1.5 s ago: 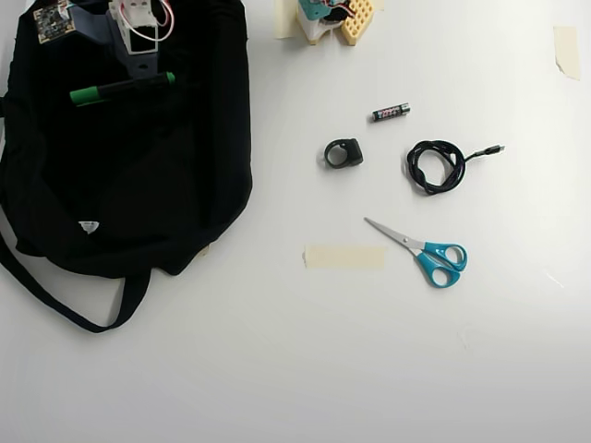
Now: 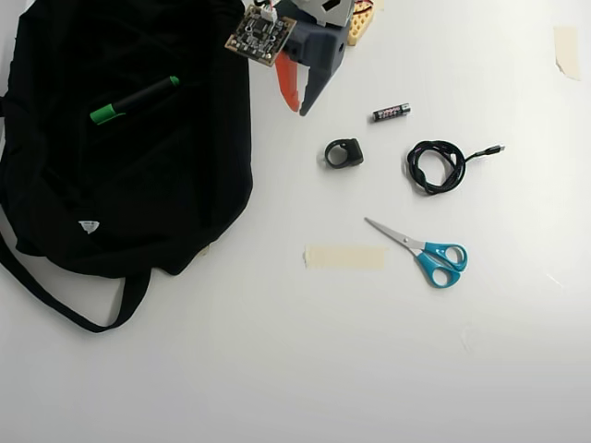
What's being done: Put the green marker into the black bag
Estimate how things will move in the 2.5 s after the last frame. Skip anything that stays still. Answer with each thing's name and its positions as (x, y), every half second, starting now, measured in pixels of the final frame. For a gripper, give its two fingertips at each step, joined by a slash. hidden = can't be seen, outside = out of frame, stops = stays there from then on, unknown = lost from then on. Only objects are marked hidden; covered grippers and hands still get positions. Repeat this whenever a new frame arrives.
gripper: (292, 128)/(292, 128) (328, 117)/(328, 117) (327, 111)/(327, 111) stops

